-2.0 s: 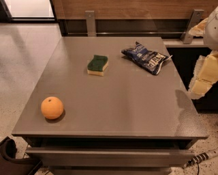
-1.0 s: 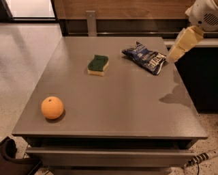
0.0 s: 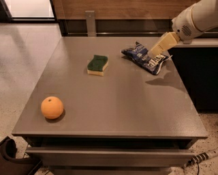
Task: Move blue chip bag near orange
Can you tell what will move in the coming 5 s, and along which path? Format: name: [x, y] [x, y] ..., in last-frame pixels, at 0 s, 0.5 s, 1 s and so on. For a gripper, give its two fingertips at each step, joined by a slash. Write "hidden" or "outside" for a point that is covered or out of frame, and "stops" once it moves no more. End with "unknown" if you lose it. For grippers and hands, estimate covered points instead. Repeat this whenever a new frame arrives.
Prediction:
blue chip bag: [146, 58] [146, 58] [146, 58] [146, 58] [144, 56] [143, 55] stops
robot gripper: [149, 55]/[172, 21] [139, 55]/[160, 28] [132, 60]/[151, 36] [129, 63]/[145, 44] [130, 60]/[141, 47] [130, 58]/[138, 49] stops

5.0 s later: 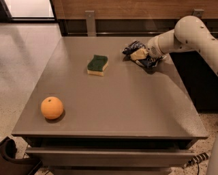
blue chip bag: [143, 55] [143, 54] [143, 54] [143, 54] [146, 49] [150, 42] [152, 40] [149, 48] [141, 63] [134, 72] [129, 76]
robot gripper: [131, 57]/[138, 49] [131, 57]/[138, 49] [131, 57]/[138, 49] [131, 57]/[138, 49] [134, 52]/[141, 43] [138, 45]/[145, 34] [139, 43]/[147, 31] [136, 52]/[144, 37] [127, 67]/[134, 51] [121, 78]/[127, 60] [116, 81]/[123, 63]

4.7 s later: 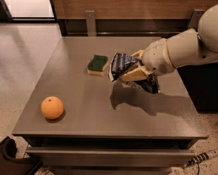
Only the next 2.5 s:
blue chip bag: [133, 73] [128, 77] [120, 88] [113, 98] [111, 103] [110, 107]
robot gripper: [120, 78]/[126, 60] [115, 82]/[121, 64] [106, 93]/[112, 74] [100, 103]/[104, 83] [98, 105]/[103, 82] [97, 107]/[101, 81]

